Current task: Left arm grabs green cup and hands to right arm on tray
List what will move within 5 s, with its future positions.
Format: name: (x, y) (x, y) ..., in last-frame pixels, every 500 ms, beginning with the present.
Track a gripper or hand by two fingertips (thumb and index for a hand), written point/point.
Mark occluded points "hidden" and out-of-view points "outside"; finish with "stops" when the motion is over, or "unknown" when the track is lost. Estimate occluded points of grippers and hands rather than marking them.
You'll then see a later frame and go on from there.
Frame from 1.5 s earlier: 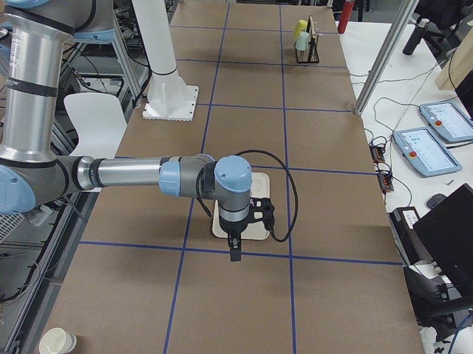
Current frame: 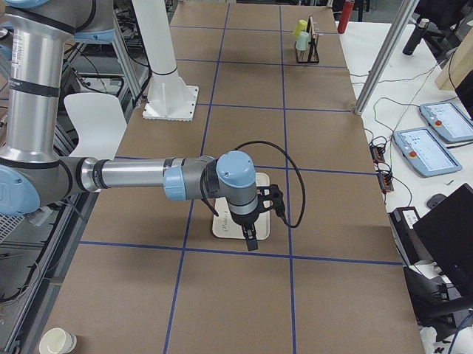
pale green cup: (302, 41) (302, 41) (302, 41) (302, 41) (302, 41) (302, 41) (302, 41) (302, 41) (305, 37) (309, 31) (308, 24)
robot's left gripper: outside outside outside/(296, 3) (305, 15)/(302, 23) (304, 28)/(302, 36) (303, 32)/(300, 40) (304, 34)/(301, 41) (304, 34)/(301, 42) (304, 36)/(302, 42) (308, 28)/(306, 34) (308, 17)/(306, 22)
robot's right gripper: (246, 220)/(252, 245) (252, 213)/(260, 238) (267, 192)/(276, 216) (275, 185)/(284, 208) (276, 184)/(285, 208) (276, 184)/(285, 208) (276, 184)/(285, 208) (276, 184)/(285, 208) (276, 184)/(285, 207) (276, 183)/(285, 206) (275, 180)/(285, 204)

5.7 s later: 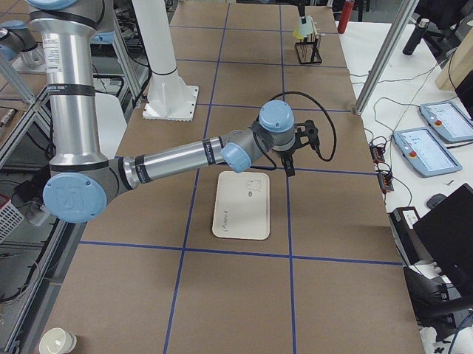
pale green cup: (306, 26) (294, 33) (282, 39) (270, 38) (257, 34) (247, 31) (247, 30) stops
robot's left gripper: (304, 21)/(304, 24) (297, 33)/(298, 33) (284, 37)/(287, 33) (264, 40)/(266, 33) (253, 39)/(256, 30) (247, 34)/(249, 25) (246, 32)/(249, 22) stops
robot's right gripper: (284, 149)/(290, 172) (292, 117)/(294, 140) (287, 86)/(287, 109) (273, 54)/(274, 76) (260, 31)/(261, 53) (254, 22)/(255, 43) (251, 19)/(252, 40) (249, 15)/(249, 36) (249, 15)/(249, 35) (249, 16)/(249, 30) (250, 24)/(250, 26)

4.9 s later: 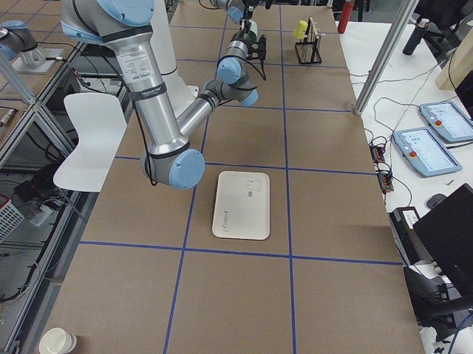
pale green cup: (250, 29) (260, 45) (269, 60) (279, 76) (283, 107) (280, 138) (273, 163) (261, 177) (248, 188) (237, 197) (237, 197)
human hand: outside outside outside outside outside outside (446, 194)/(443, 187) (448, 193)/(445, 186) (451, 192)/(448, 186) (454, 191)/(451, 185) (458, 189)/(456, 184)
robot's left gripper: (245, 31)/(249, 20) (248, 32)/(253, 18) (253, 37)/(257, 25) (263, 42)/(267, 34) (276, 40)/(278, 36) (287, 33)/(288, 34) (281, 24)/(279, 31) (274, 7)/(269, 14) outside/(265, 5) stops
robot's right gripper: (249, 23)/(250, 26) (253, 26)/(253, 27) (267, 46)/(267, 47) (281, 71)/(281, 72) (287, 101)/(287, 101) (283, 136)/(283, 137) (274, 158)/(275, 159) (261, 176)/(261, 177) (249, 184)/(249, 184) (237, 187)/(238, 191) (242, 174)/(244, 190)

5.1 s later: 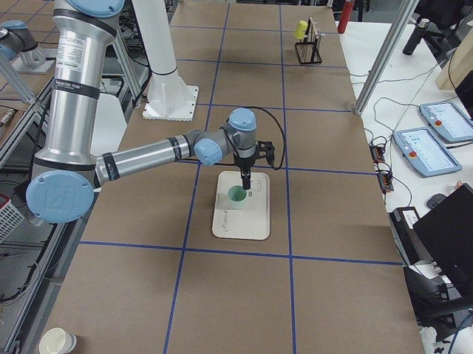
robot's left gripper: outside/(265, 5) outside outside outside outside outside outside stops
robot's right gripper: (246, 172)/(247, 189) (261, 177)/(266, 197) (256, 200)/(260, 224) (244, 220)/(245, 248) (246, 220)/(246, 247) (248, 220)/(248, 245) (248, 219)/(248, 245) (248, 218)/(248, 243) stops

